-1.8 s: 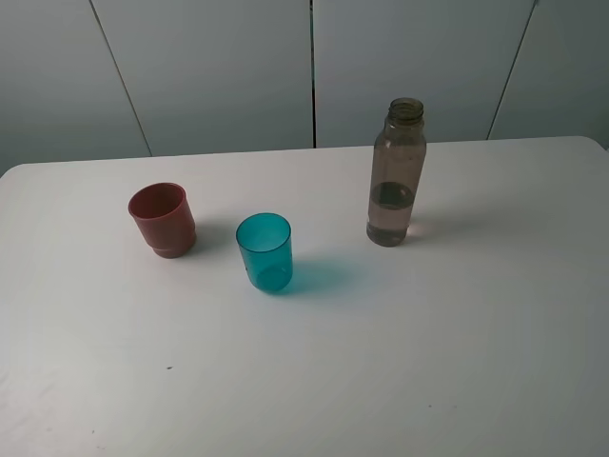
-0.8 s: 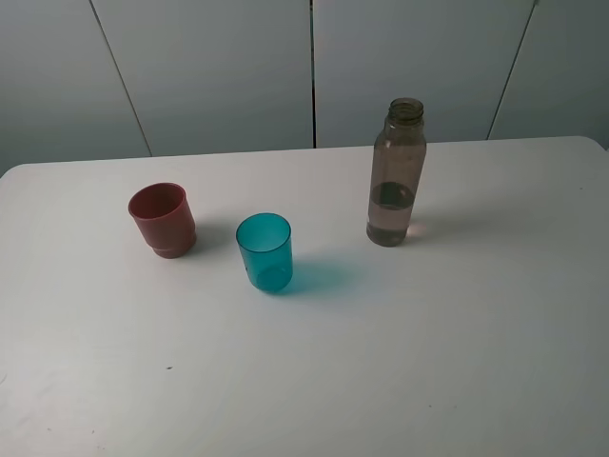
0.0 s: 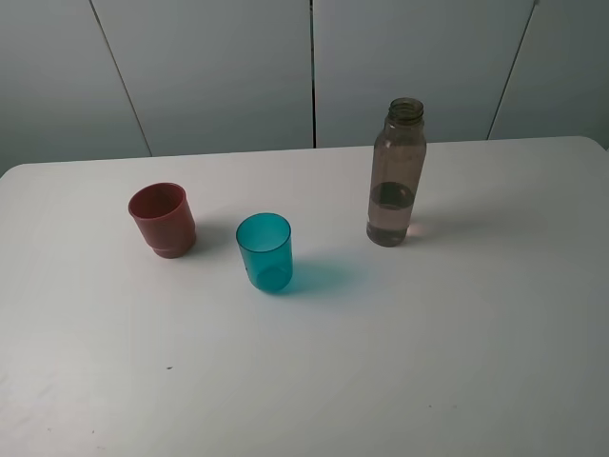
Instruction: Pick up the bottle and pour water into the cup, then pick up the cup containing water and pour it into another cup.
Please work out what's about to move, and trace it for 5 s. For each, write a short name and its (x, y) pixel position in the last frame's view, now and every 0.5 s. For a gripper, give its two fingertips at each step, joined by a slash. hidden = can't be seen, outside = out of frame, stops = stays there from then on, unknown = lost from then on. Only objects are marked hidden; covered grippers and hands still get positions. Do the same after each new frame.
black robot gripper: outside outside (507, 103)/(595, 71) (450, 140)/(530, 115) (394, 177)/(465, 159) (364, 189)/(430, 176) (352, 185)/(416, 173) (347, 181)/(410, 170) (353, 179)/(408, 169) (359, 178)/(406, 168) (361, 175)/(405, 165)

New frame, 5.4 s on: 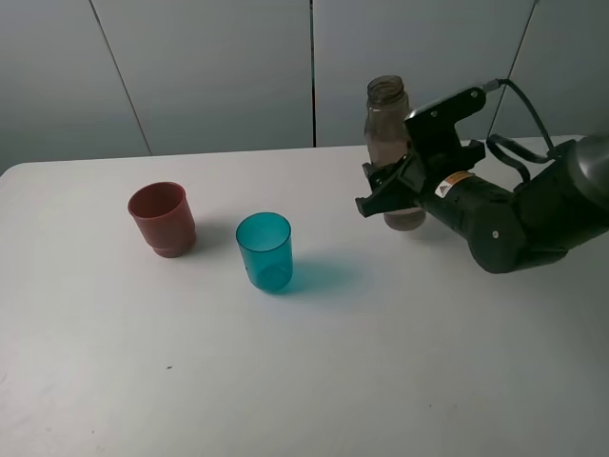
smoky translucent bottle: (395, 156) (383, 163) (361, 169) (353, 167) (347, 165) (342, 156) (342, 151) (341, 150) (339, 146) (335, 144) (326, 140)
black robot gripper: (365, 167)/(409, 150) (366, 183)/(394, 151) (350, 192)/(364, 149) (348, 191)/(349, 145) (345, 188)/(338, 142) (344, 179)/(328, 133) (345, 174)/(326, 129) (345, 171)/(325, 128) (346, 168)/(321, 126) (343, 165)/(317, 126) (336, 161)/(305, 122)

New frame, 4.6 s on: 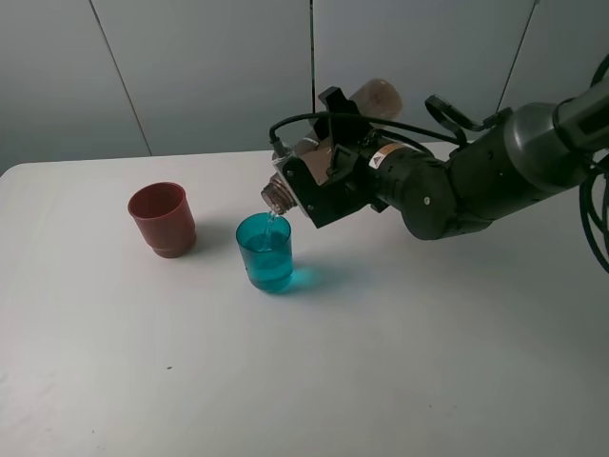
smoky translucent bottle: (334, 144) (323, 139) (314, 136) (311, 132) (313, 127) (325, 118) (336, 108) (403, 82) (417, 117) (416, 146) (421, 151)
black robot gripper: (343, 165)/(316, 126) (333, 159)/(301, 120) (326, 155)/(290, 116) (324, 150)/(286, 112) (323, 146)/(291, 108) (321, 140)/(316, 102) (320, 134)/(341, 96) (371, 96)/(419, 76) (385, 127)/(432, 113) (387, 154)/(431, 142) (383, 154)/(436, 141)

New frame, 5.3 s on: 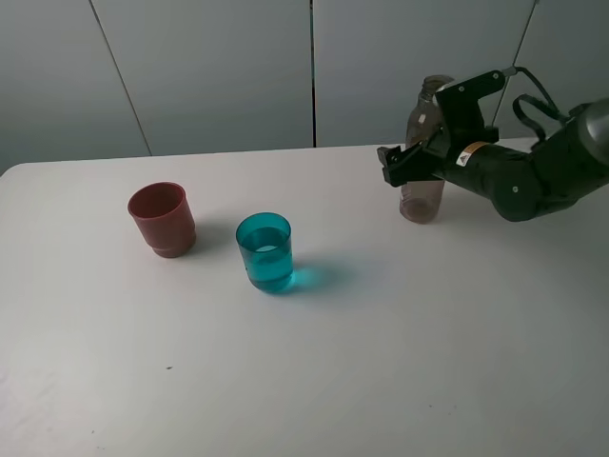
black robot gripper: (379, 150)/(443, 137) (394, 81)/(463, 67) (416, 45)/(494, 26) (396, 88)/(491, 44) (332, 196)/(407, 148) (302, 239)/(367, 185) (286, 277)/(337, 221) (275, 281)/(318, 225) (271, 273)/(310, 215) (278, 274)/(304, 210) (275, 285)/(296, 223)

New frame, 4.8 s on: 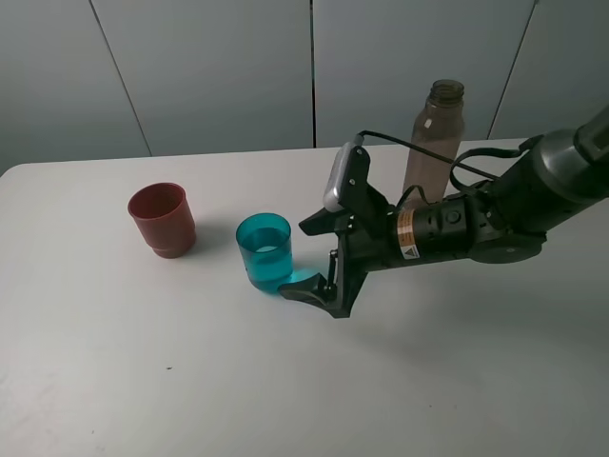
teal translucent cup: (265, 252) (265, 252) (265, 252) (265, 252) (265, 252) (265, 252) (266, 252) (266, 245) (263, 220) (257, 201) (255, 177)
black robot gripper: (278, 289)/(299, 225) (271, 280)/(292, 220) (266, 278)/(286, 220) (258, 282)/(277, 222) (249, 287)/(267, 223) (246, 282)/(265, 219) (245, 280)/(265, 220) (247, 268)/(265, 219) (241, 244)/(261, 198) (232, 223)/(257, 180) (226, 194)/(258, 157)

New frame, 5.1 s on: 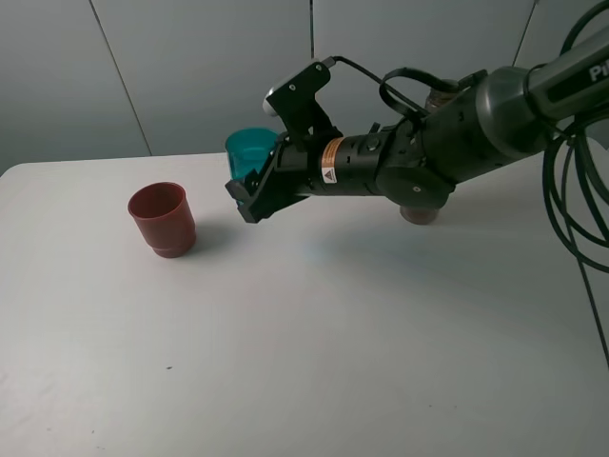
teal translucent cup: (256, 169) (241, 157) (227, 152) (213, 149) (204, 148) (203, 148) (201, 146) (196, 139) (197, 131) (201, 128) (194, 127)
black robot gripper: (226, 186)/(260, 150) (214, 175)/(249, 140) (202, 169)/(234, 134) (190, 166)/(218, 129) (185, 166)/(207, 125) (190, 171)/(205, 123) (193, 174)/(201, 121) (189, 168)/(195, 114) (190, 162)/(195, 106) (192, 158)/(198, 103) (190, 157)/(186, 100)

